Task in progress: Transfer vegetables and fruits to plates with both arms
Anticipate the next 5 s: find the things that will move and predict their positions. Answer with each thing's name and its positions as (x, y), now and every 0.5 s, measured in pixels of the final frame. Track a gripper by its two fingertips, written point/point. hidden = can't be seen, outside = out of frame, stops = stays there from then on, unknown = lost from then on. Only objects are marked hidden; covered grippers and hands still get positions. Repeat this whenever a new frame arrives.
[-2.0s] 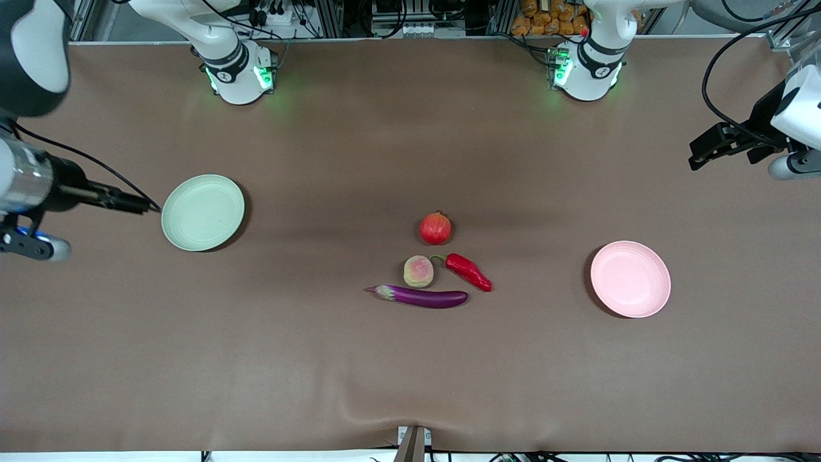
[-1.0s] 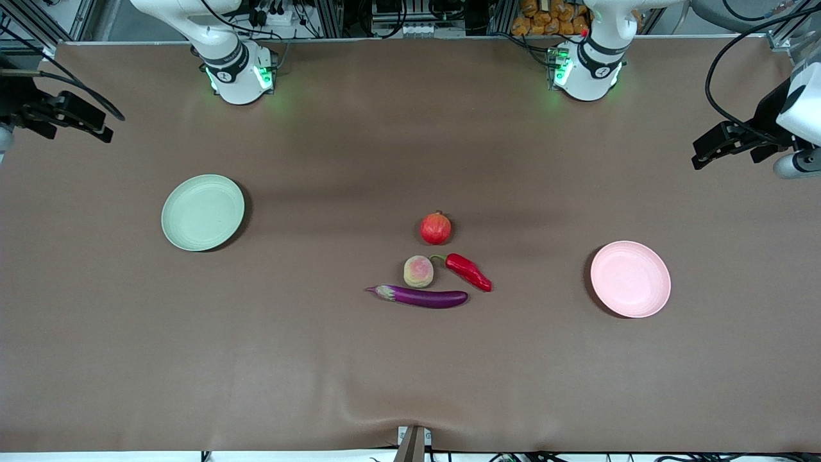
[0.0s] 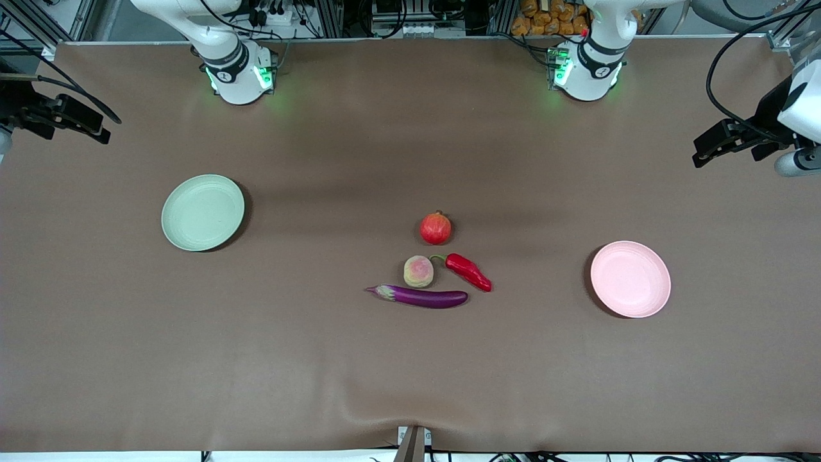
red chili pepper: (468, 271) (468, 271) (468, 271) (468, 271) (468, 271) (468, 271) (468, 271) (468, 272) (502, 275) (571, 266) (655, 257)
robot's left gripper: (696, 164)/(750, 157) (686, 167)/(739, 161) (615, 206)/(659, 196) (535, 238)/(572, 221) (489, 256)/(518, 235) (463, 265)/(486, 240) (457, 273)/(475, 249) (456, 275)/(467, 260) (488, 281)/(496, 271) (564, 265)/(576, 256) (644, 252)/(657, 247)
robot's right gripper: (55, 135)/(106, 138) (54, 134)/(105, 138) (49, 132)/(100, 137) (50, 131)/(100, 136) (50, 131)/(101, 136) (51, 130)/(101, 135) (52, 130)/(102, 135) (59, 137)/(108, 142) (81, 163)/(128, 169) (177, 185)/(214, 205) (338, 217)/(359, 247)

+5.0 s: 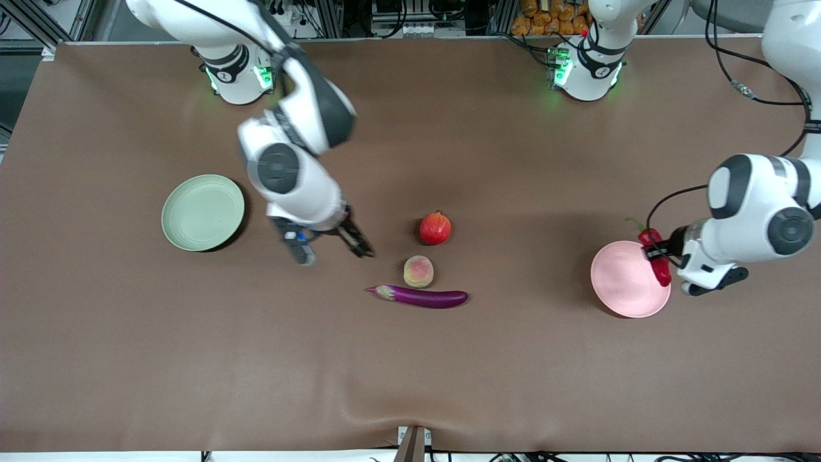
red chili pepper: (655, 257) (654, 274) (647, 277) (648, 276) hidden (648, 276) stops
pale pink peach: (418, 271) (418, 271) (418, 271) (418, 271) (414, 274) (397, 275) (328, 251) (236, 228) (221, 217) (206, 207) (194, 198)
robot's left gripper: (644, 252)/(657, 247) (646, 267)/(660, 266) (639, 271)/(662, 268) (624, 276)/(657, 269) (557, 278)/(584, 258) (490, 288)/(507, 258) (453, 301)/(461, 269) (433, 313)/(429, 282) (428, 319)/(422, 288) (428, 317)/(423, 292) (427, 320)/(425, 307)
robot's right gripper: (338, 217)/(359, 247) (398, 240)/(412, 268) (409, 251)/(426, 277) (409, 257)/(429, 280) (411, 259)/(432, 278) (399, 263)/(416, 284) (320, 239)/(344, 260) (225, 213)/(253, 224) (182, 198)/(209, 204) (173, 195)/(198, 200) (168, 192)/(198, 197)

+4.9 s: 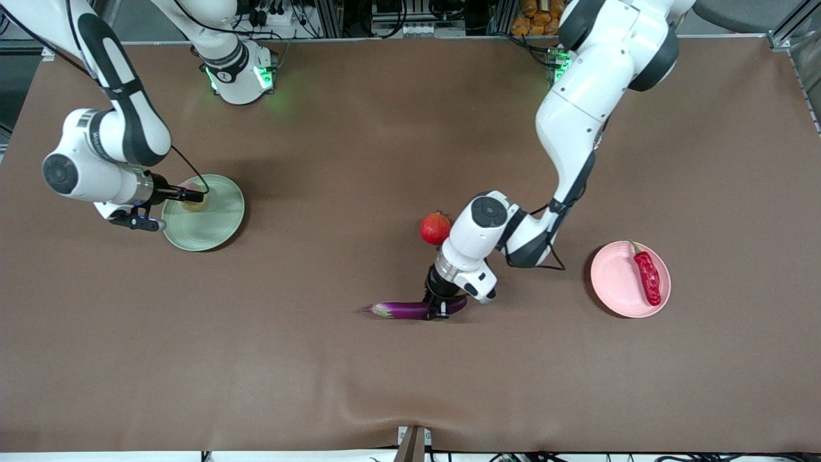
purple eggplant: (418, 309) (471, 290) (543, 260) (609, 240) (629, 245) (627, 257) (630, 263) stops
red pomegranate: (436, 228) (436, 228) (436, 228) (436, 228) (436, 228) (436, 228) (425, 230) (398, 233) (283, 217) (216, 211) (204, 214)
robot's left gripper: (425, 318)/(423, 305) (479, 312)/(482, 297) (546, 276)/(557, 264) (606, 250)/(620, 243) (629, 255)/(643, 251) (618, 265)/(631, 262) (624, 270)/(636, 266) (623, 274)/(643, 268) (648, 263)/(687, 253) (694, 249)/(741, 238) (708, 213)/(762, 201)
robot's right gripper: (169, 192)/(199, 197) (181, 193)/(212, 203) (276, 193)/(305, 214) (375, 216)/(400, 237) (405, 218)/(431, 235) (414, 220)/(441, 236) (421, 222)/(445, 237) (392, 227)/(415, 244) (269, 214)/(300, 230) (195, 208)/(224, 217) (186, 214)/(212, 221)

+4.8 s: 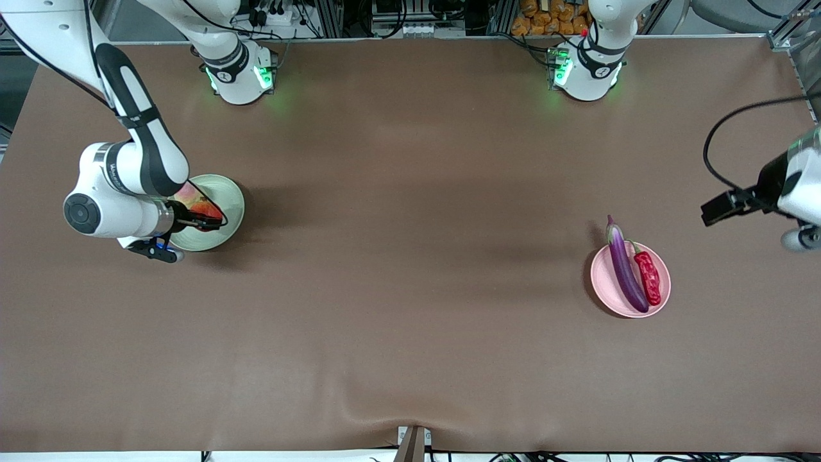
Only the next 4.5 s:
robot's left gripper: (707, 221)/(759, 208) (704, 206)/(756, 194) (691, 160)/(740, 146) (679, 127)/(729, 118) (685, 117)/(739, 113) stops
robot's right gripper: (190, 214)/(217, 221) (186, 216)/(211, 223) (175, 214)/(206, 221) (137, 221)/(177, 223) (113, 176)/(164, 175) (91, 133)/(145, 137) (74, 136)/(128, 139) (61, 135)/(115, 135) stops

